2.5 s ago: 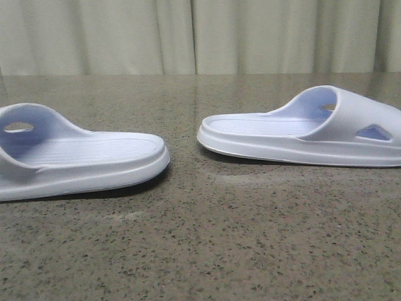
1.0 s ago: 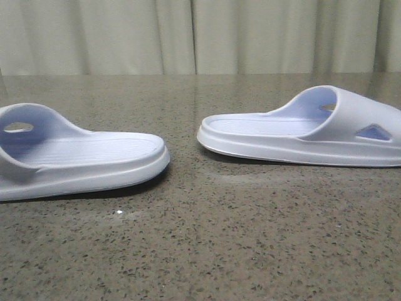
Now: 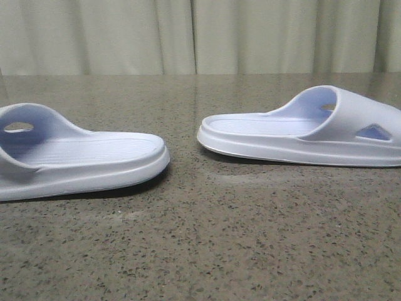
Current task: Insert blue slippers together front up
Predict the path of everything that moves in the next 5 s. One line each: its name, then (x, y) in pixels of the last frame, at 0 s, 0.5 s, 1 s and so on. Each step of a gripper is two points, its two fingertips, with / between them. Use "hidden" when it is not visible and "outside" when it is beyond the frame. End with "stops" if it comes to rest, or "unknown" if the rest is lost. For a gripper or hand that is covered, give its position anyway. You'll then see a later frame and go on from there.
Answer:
pale blue slipper: (68, 157) (71, 147) (73, 134) (78, 47) (77, 41) stops
right gripper: outside outside outside outside outside outside (393, 88)/(400, 139) (392, 95)/(400, 143) (389, 100)/(400, 146) (387, 104)/(400, 147) (392, 109)/(400, 146)

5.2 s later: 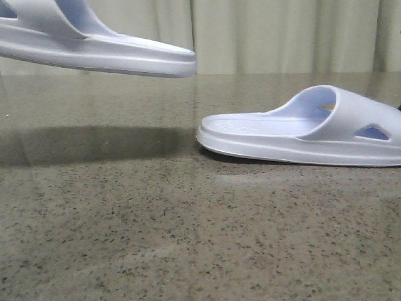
pale blue slipper: (76, 44) (76, 45) (76, 45) (76, 45) (77, 44) (82, 41) (98, 26) hidden hidden (116, 17) (123, 16)
pale blue slipper: (313, 132) (311, 132) (304, 131) (303, 119) (310, 95) hidden hidden hidden hidden hidden hidden
right gripper: (395, 112)/(400, 144) (392, 113)/(400, 141) (389, 114)/(399, 138) (399, 116)/(400, 134) (396, 82)/(400, 98) outside outside outside outside outside outside

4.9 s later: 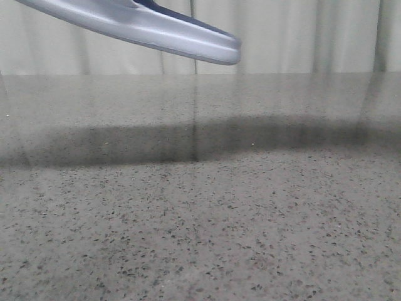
pale blue slipper: (120, 18) (144, 6) (141, 14) (128, 14) (128, 16) (127, 15) (125, 10) (122, 10) (133, 15) (191, 1) (158, 75)
pale blue slipper: hidden hidden (279, 2) (257, 2) (241, 6) (225, 6) (222, 3) (212, 2) (210, 2) hidden (276, 78)
right gripper: outside outside outside (332, 0)/(341, 4) (320, 8)/(329, 21) (302, 9)/(313, 27) (276, 4)/(287, 13) (259, 2)/(270, 8) (276, 0)/(276, 27) outside outside

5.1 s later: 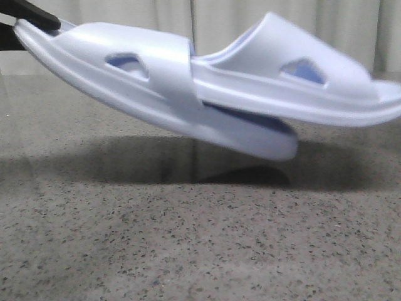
pale blue slipper: (152, 90) (154, 115) (155, 127) (155, 134) stops
pale blue slipper: (276, 78) (254, 92) (252, 102) (247, 103) stops
left gripper: (58, 26)/(43, 48) (66, 77)/(53, 94) (76, 83)/(51, 118) (63, 81)/(21, 124) outside outside outside outside outside outside outside

